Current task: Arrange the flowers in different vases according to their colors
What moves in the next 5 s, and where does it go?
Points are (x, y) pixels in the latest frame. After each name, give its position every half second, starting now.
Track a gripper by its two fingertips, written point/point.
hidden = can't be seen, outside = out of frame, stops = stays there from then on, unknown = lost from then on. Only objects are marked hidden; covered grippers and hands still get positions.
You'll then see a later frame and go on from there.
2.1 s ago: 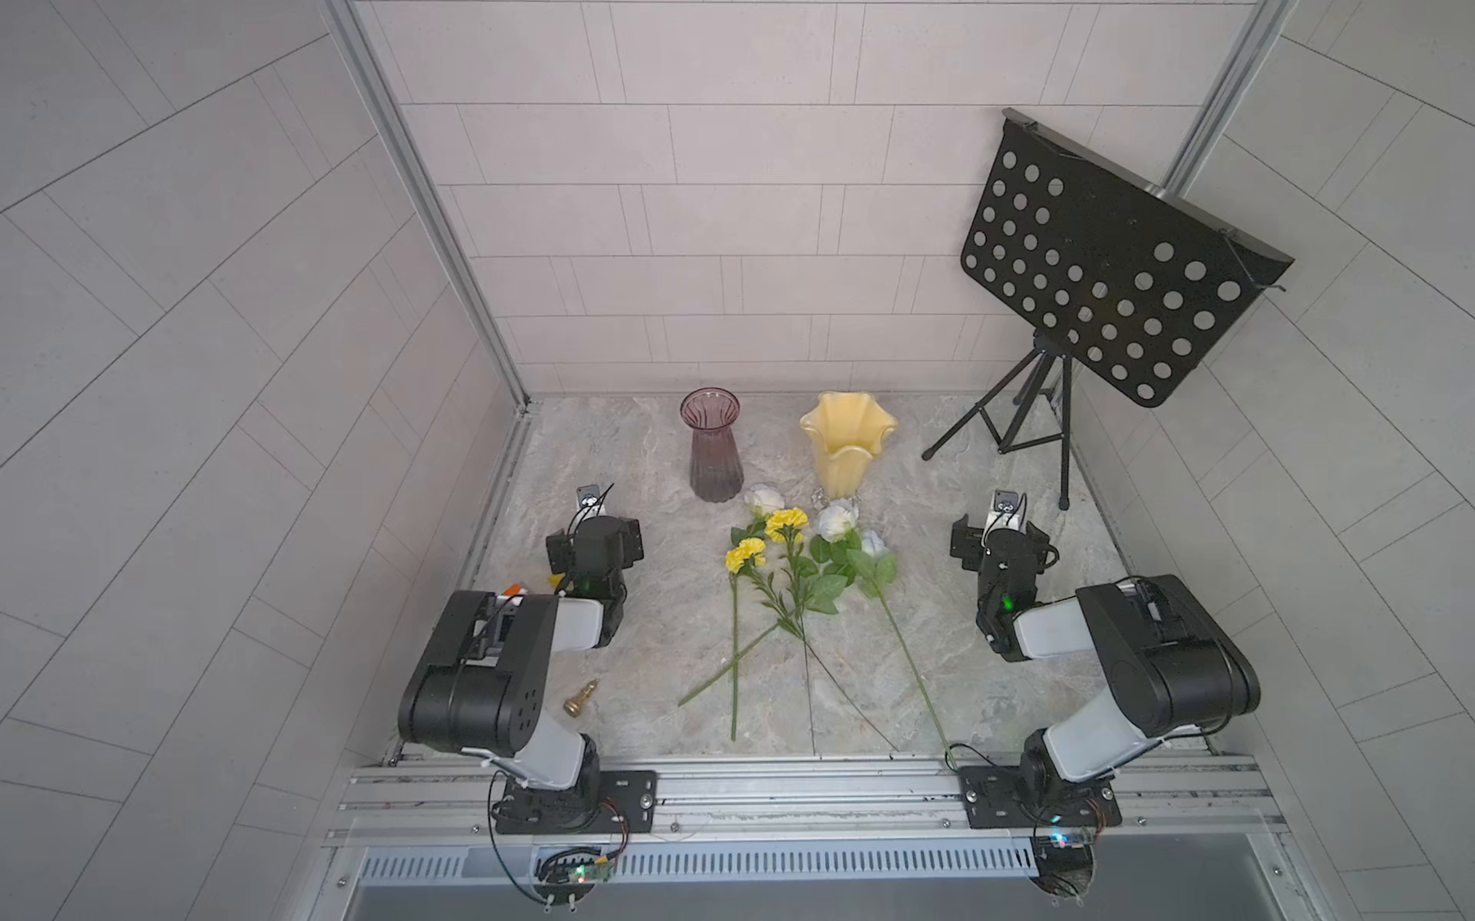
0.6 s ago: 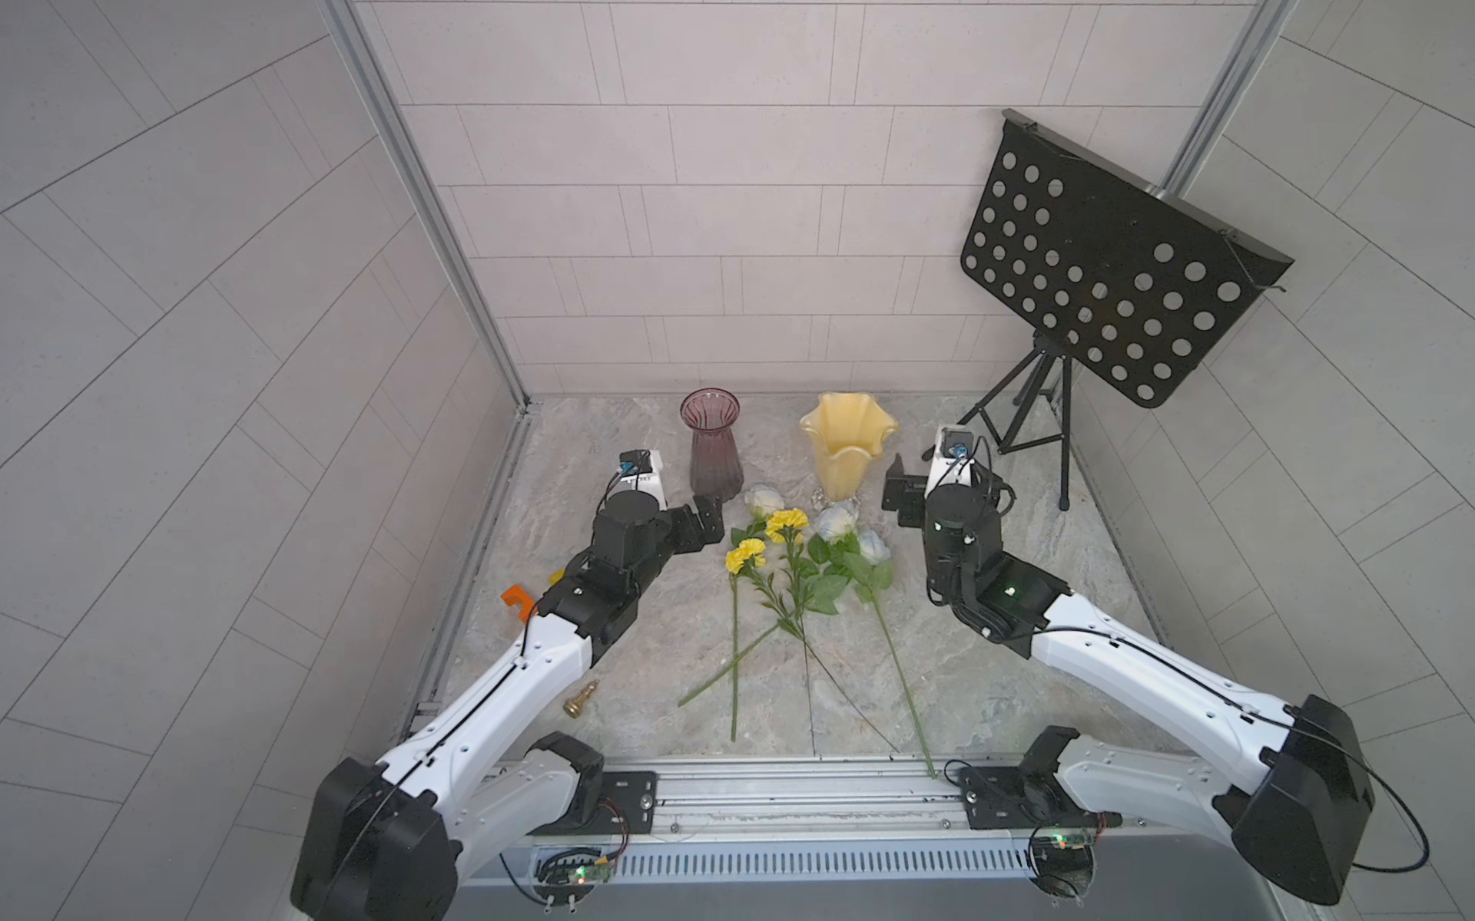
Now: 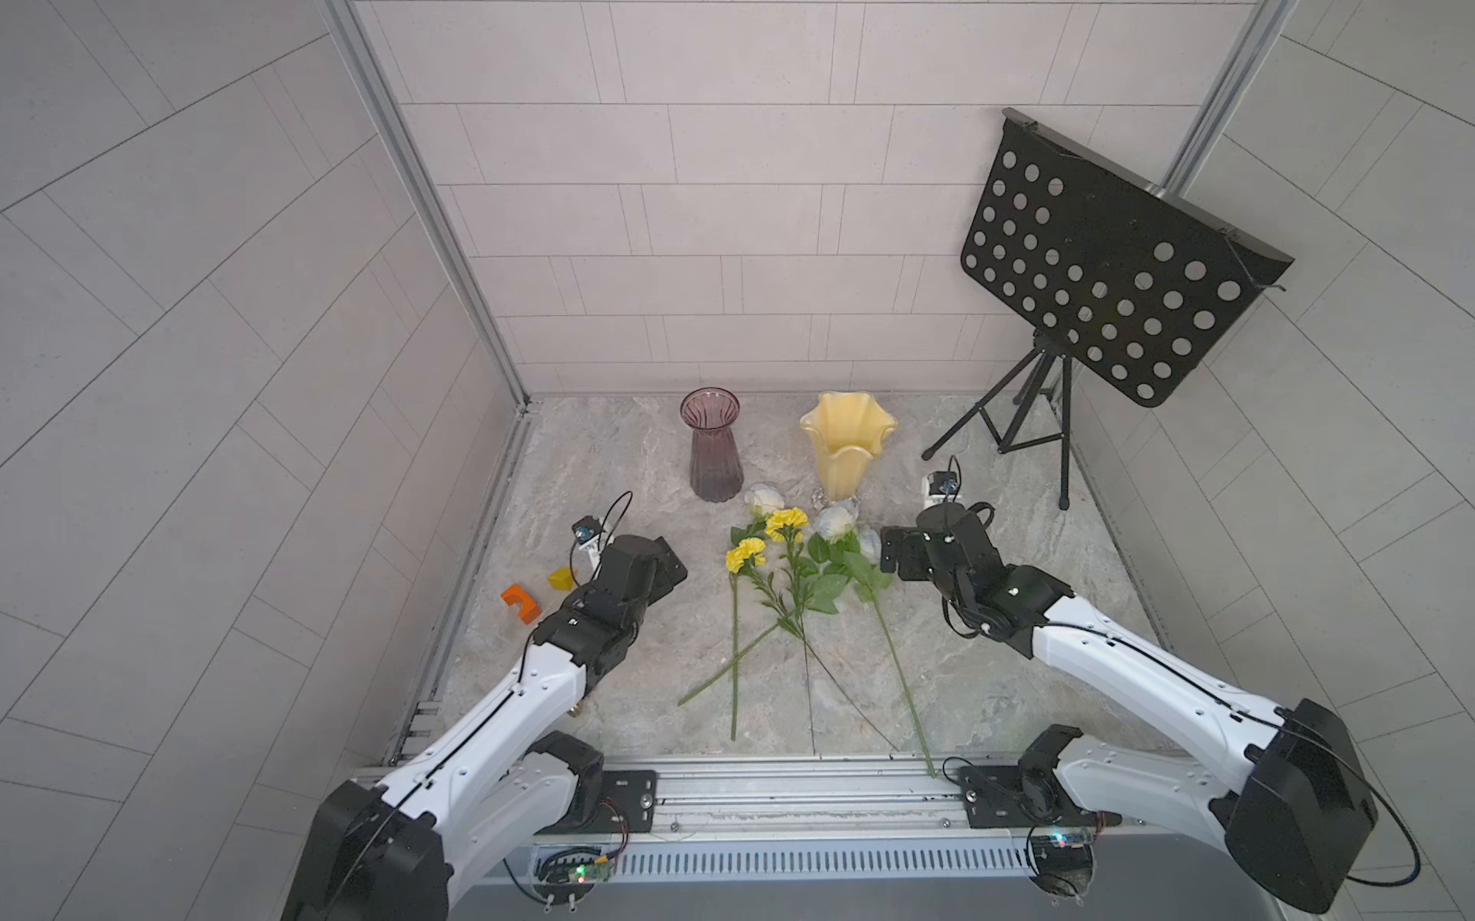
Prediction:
white rose with long stem: (873, 608) (873, 608) (873, 608) (873, 608) (873, 607) (872, 603) (871, 540) (885, 423) (908, 288) (888, 311) (864, 356)
left gripper: (661, 539)/(682, 571) (688, 535)/(705, 569) (680, 536)/(694, 564) (684, 546)/(696, 570) (685, 547)/(697, 570) (685, 546)/(698, 569) (702, 542)/(718, 554) (716, 539)/(734, 538) stops
right gripper: (883, 532)/(901, 534) (888, 595)/(907, 593) (878, 615)/(899, 612) (874, 611)/(895, 609) (872, 609)/(890, 607) (872, 605)/(885, 603) (877, 560)/(888, 557) (884, 464)/(896, 463) (890, 339)/(901, 339) (872, 347)/(884, 347) (851, 378)/(865, 378)

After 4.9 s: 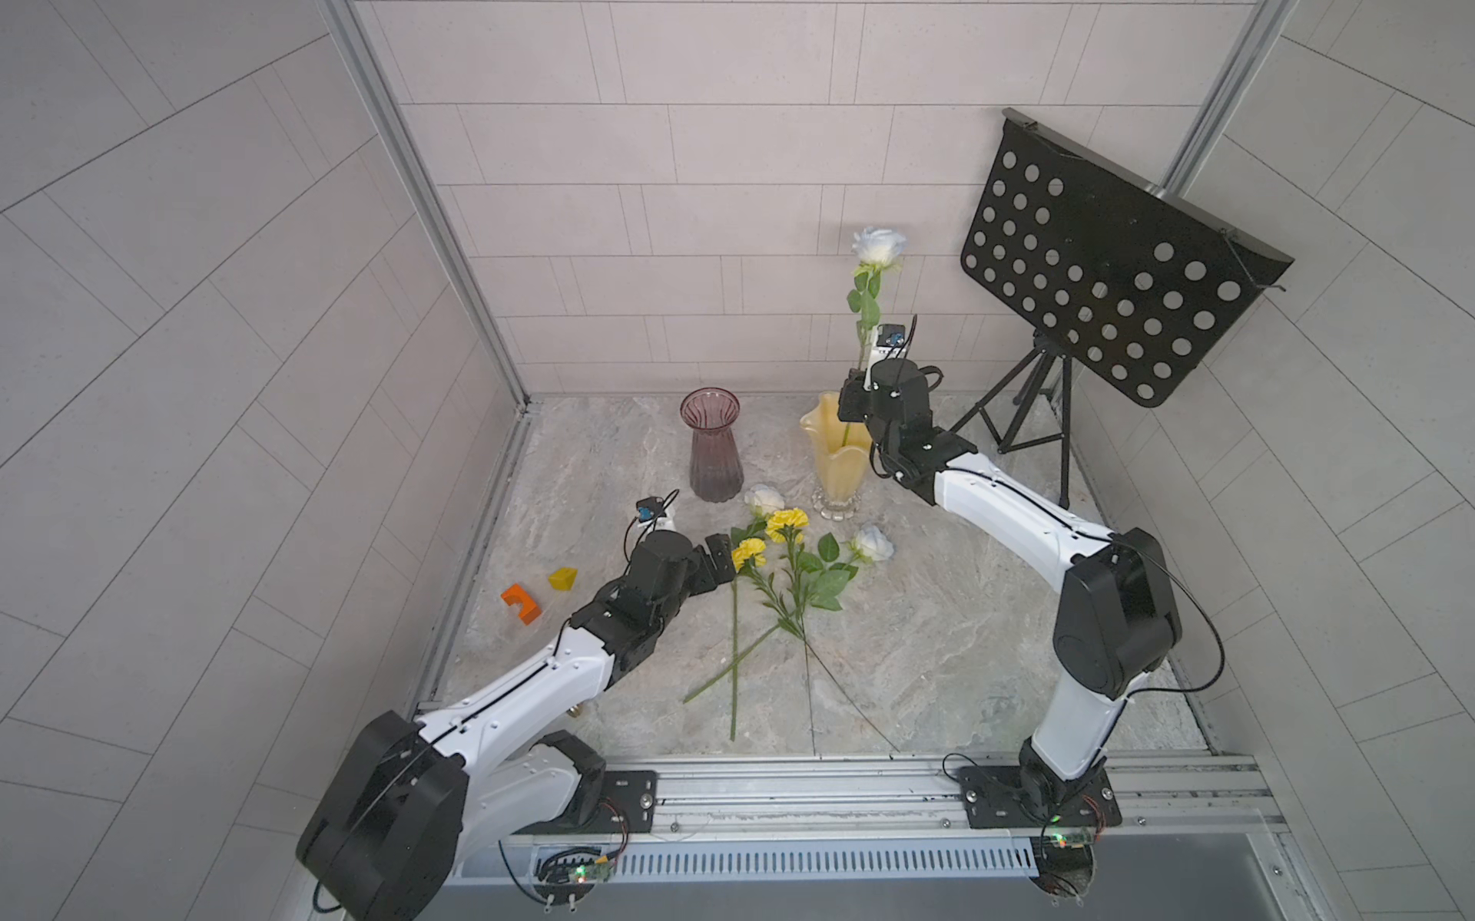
yellow carnation: (795, 626) (795, 626) (795, 626) (795, 626) (795, 626) (795, 626) (796, 626) (798, 597) (782, 486) (743, 376) (704, 321)
left gripper: (710, 539)/(726, 536) (698, 539)/(712, 539) (680, 547)/(693, 568) (674, 553)/(690, 579) (678, 550)/(696, 587) (678, 550)/(696, 587) (676, 550)/(695, 587) (659, 550)/(678, 573) (649, 547)/(665, 547) (635, 544)/(654, 545) (625, 541)/(645, 543)
right gripper: (850, 375)/(862, 375) (857, 394)/(882, 396) (836, 535)/(866, 528) (821, 635)/(843, 626) (798, 645)/(818, 633) (800, 649)/(818, 638) (804, 649)/(816, 642) (807, 624)/(818, 617) (799, 530)/(810, 526) (744, 418)/(755, 416) (697, 352)/(709, 352)

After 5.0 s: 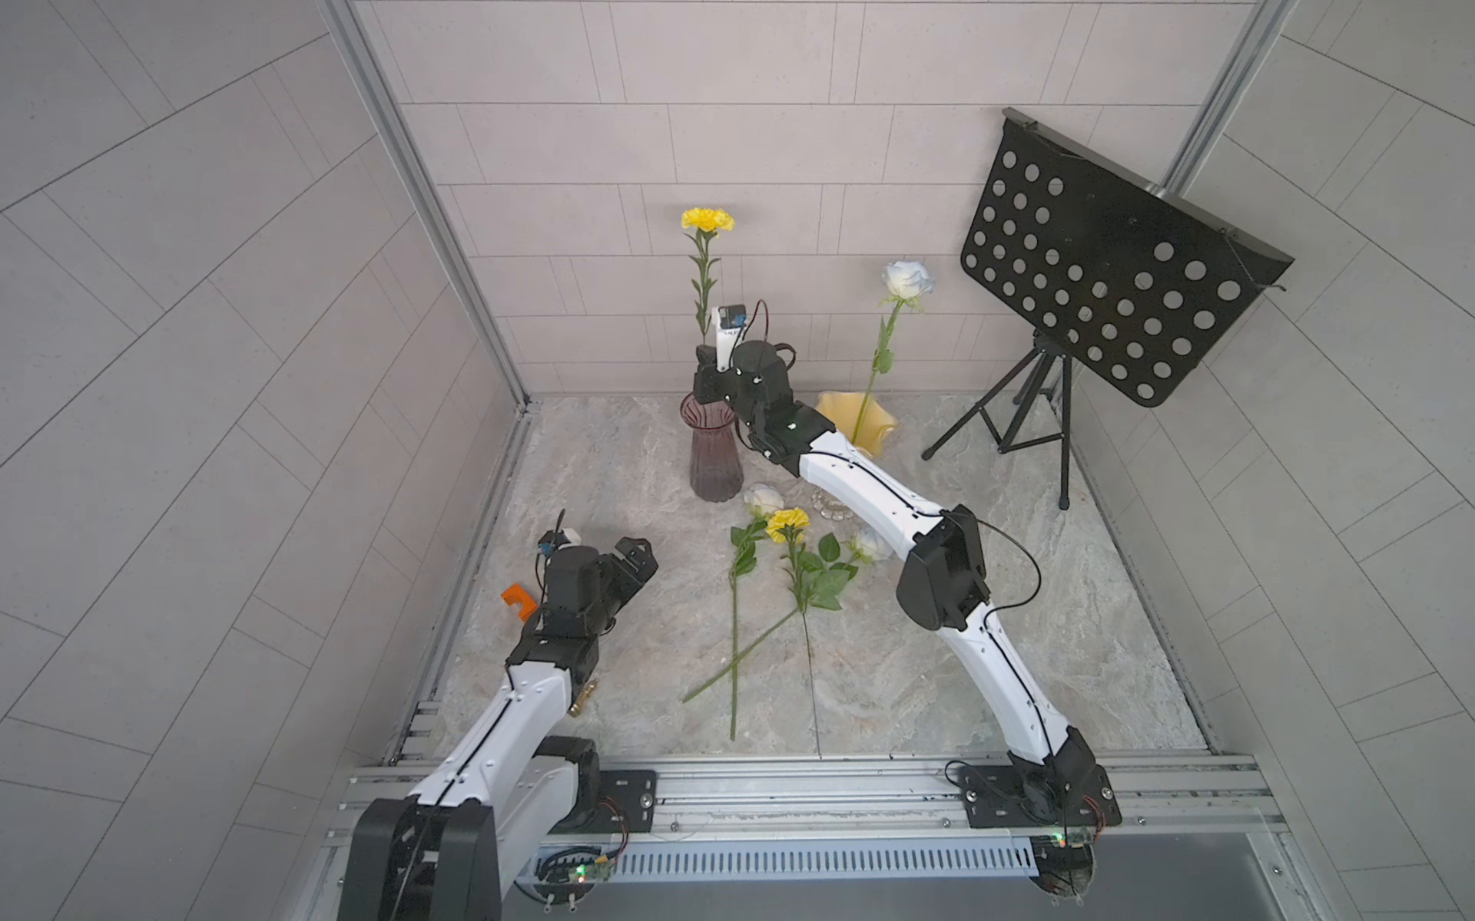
yellow carnation: (705, 318) (693, 360) (701, 382) stops
yellow carnation: (800, 606) (800, 606) (800, 606) (800, 606) (800, 606) (800, 606) (799, 606) (797, 603) (799, 566) (794, 458) (768, 301)
left gripper: (625, 541)/(645, 543) (624, 541)/(645, 542) (631, 545)/(651, 545) (672, 573)/(691, 575) (688, 587)/(706, 588) (701, 594)/(717, 598) (701, 592)/(719, 596) (694, 589)/(712, 592) (661, 586)/(678, 583) (631, 589)/(647, 583) (641, 595)/(657, 588)
right gripper: (698, 350)/(710, 350) (686, 383)/(701, 382) (711, 432)/(738, 425) (796, 568)/(818, 561) (818, 623)/(838, 616) (797, 626)/(817, 622) (796, 626)/(812, 622) (799, 622)/(811, 617) (808, 595)/(819, 592) (800, 507)/(811, 505) (759, 357)/(771, 357)

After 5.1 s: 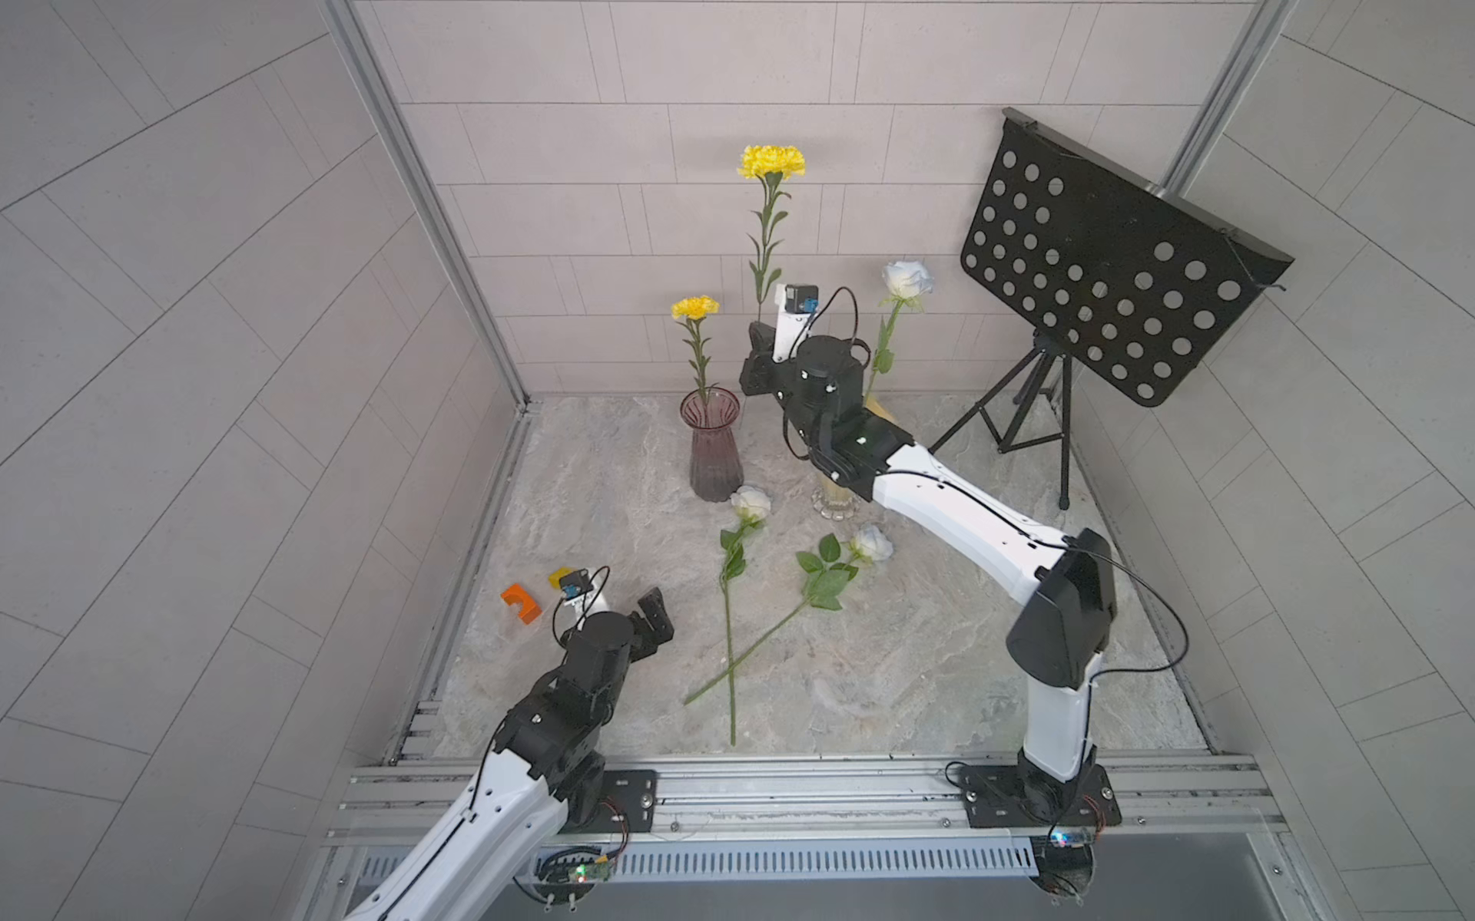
yellow carnation: (763, 269) (705, 309) (703, 359) (713, 382) (723, 382) (731, 383) stops
right gripper: (751, 327)/(763, 327) (703, 350)/(714, 350) (701, 380)/(712, 380) (737, 405)/(760, 407) (776, 512)/(797, 521) (780, 591)/(798, 605) (769, 609)/(787, 623) (764, 624)/(783, 637) (783, 626)/(804, 633) (802, 628)/(824, 629) (814, 629)/(837, 626)

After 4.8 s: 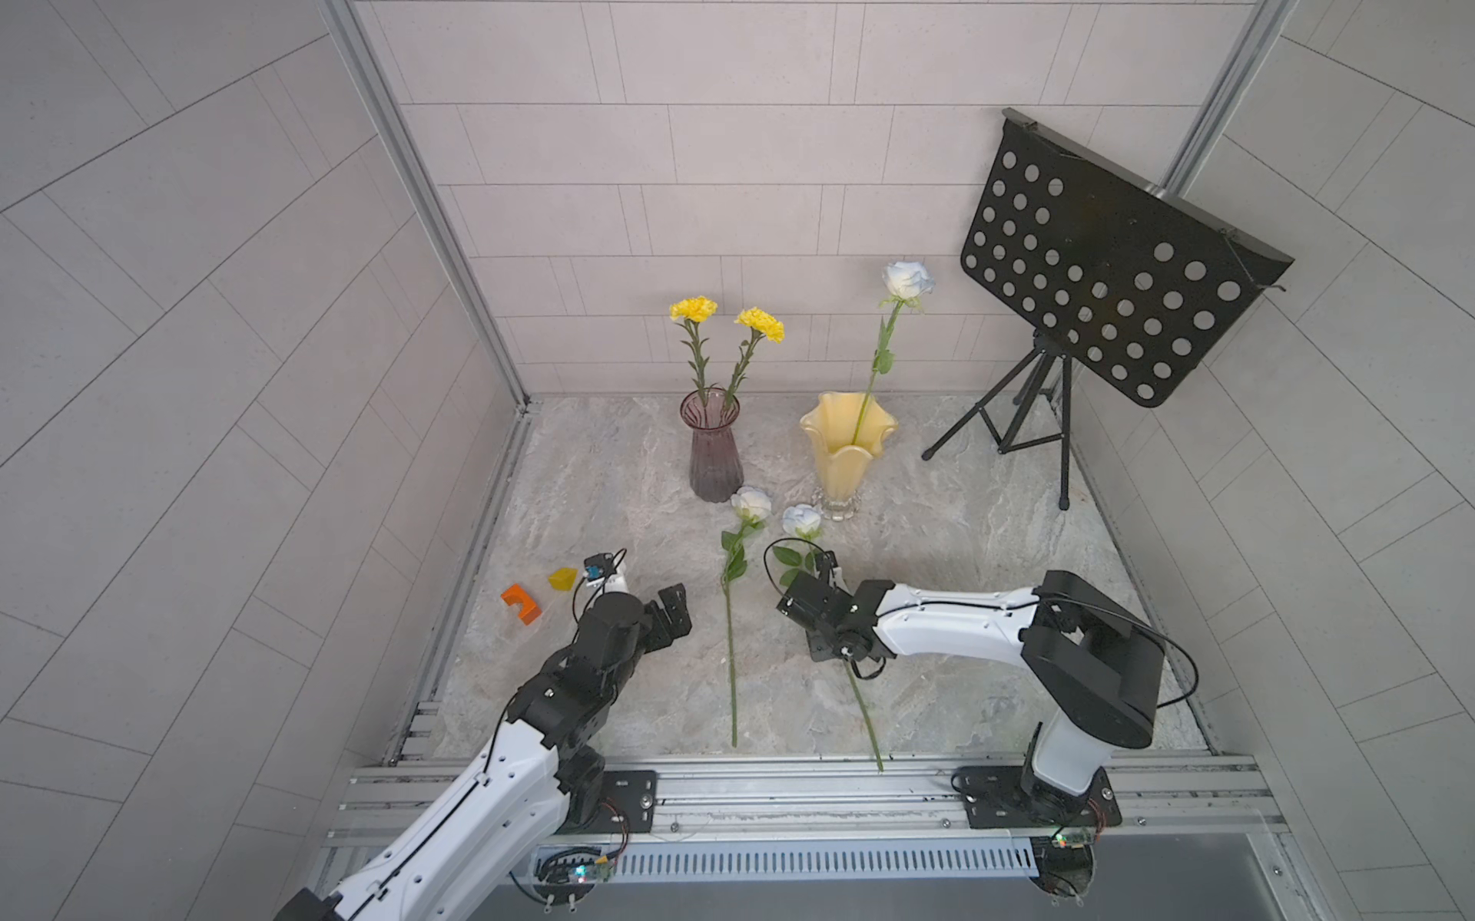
white rose with broad leaves: (825, 612) (825, 613) (826, 611) (841, 579) (850, 490) (878, 338) (880, 262) (846, 295) (852, 286) (847, 306) (825, 368)
left gripper: (661, 589)/(680, 585) (668, 583)/(686, 581) (677, 556)/(695, 556) (686, 560)/(704, 561) (703, 564)/(724, 566) (749, 578)/(770, 583) (751, 578)/(770, 580) (749, 578)/(770, 580) (749, 578)/(770, 580) (732, 571)/(752, 583) (689, 553)/(708, 589)
right gripper: (814, 629)/(837, 626) (815, 630)/(836, 627) (824, 630)/(836, 627) (842, 600)/(854, 596) (860, 525)/(871, 523) (871, 385)/(883, 387) (867, 311)/(878, 313) (834, 352)/(846, 352) (833, 345)/(846, 345) (836, 349)/(852, 352) (846, 371)/(869, 380)

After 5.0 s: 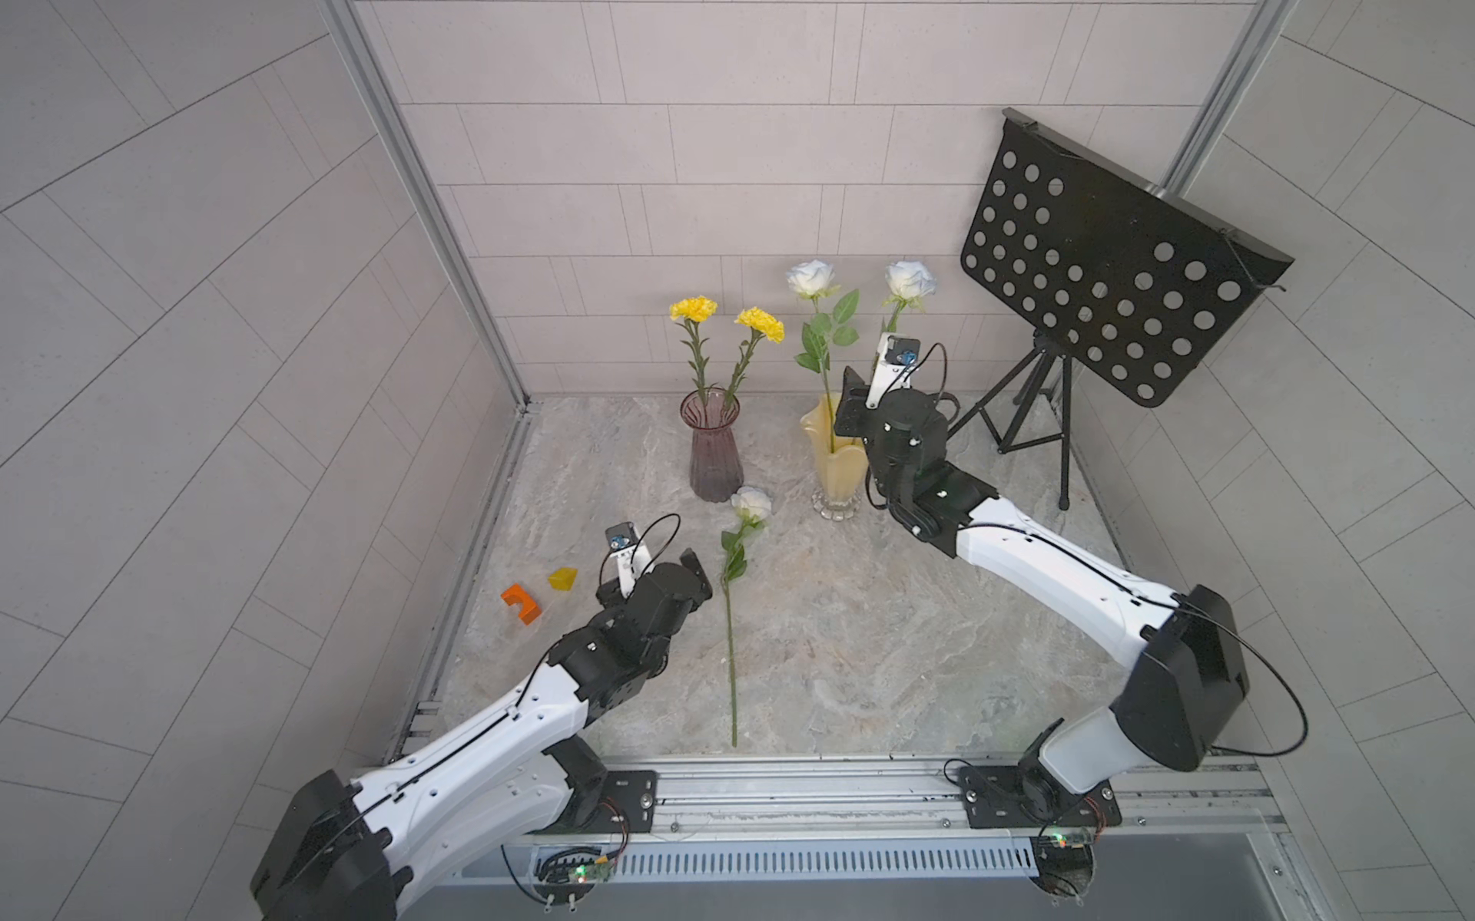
white rose with small leaves: (735, 592) (735, 592) (735, 592) (735, 592) (755, 590) (773, 597) (817, 536) (914, 402) (915, 308) (858, 320) (844, 366)
left gripper: (689, 553)/(708, 589) (663, 555)/(705, 598) (638, 557)/(703, 606) (634, 555)/(698, 603) (638, 553)/(703, 603) (663, 554)/(711, 599) (718, 573)/(740, 580) (736, 580)/(754, 579) stops
right gripper: (846, 371)/(869, 380) (784, 483)/(806, 487) (726, 587)/(747, 587) (714, 606)/(737, 606) (738, 601)/(753, 599) (759, 605)/(771, 602) (807, 571)/(819, 566) (888, 437)/(900, 437) (874, 365)/(885, 367) (829, 375)/(840, 376) (832, 367)/(858, 369)

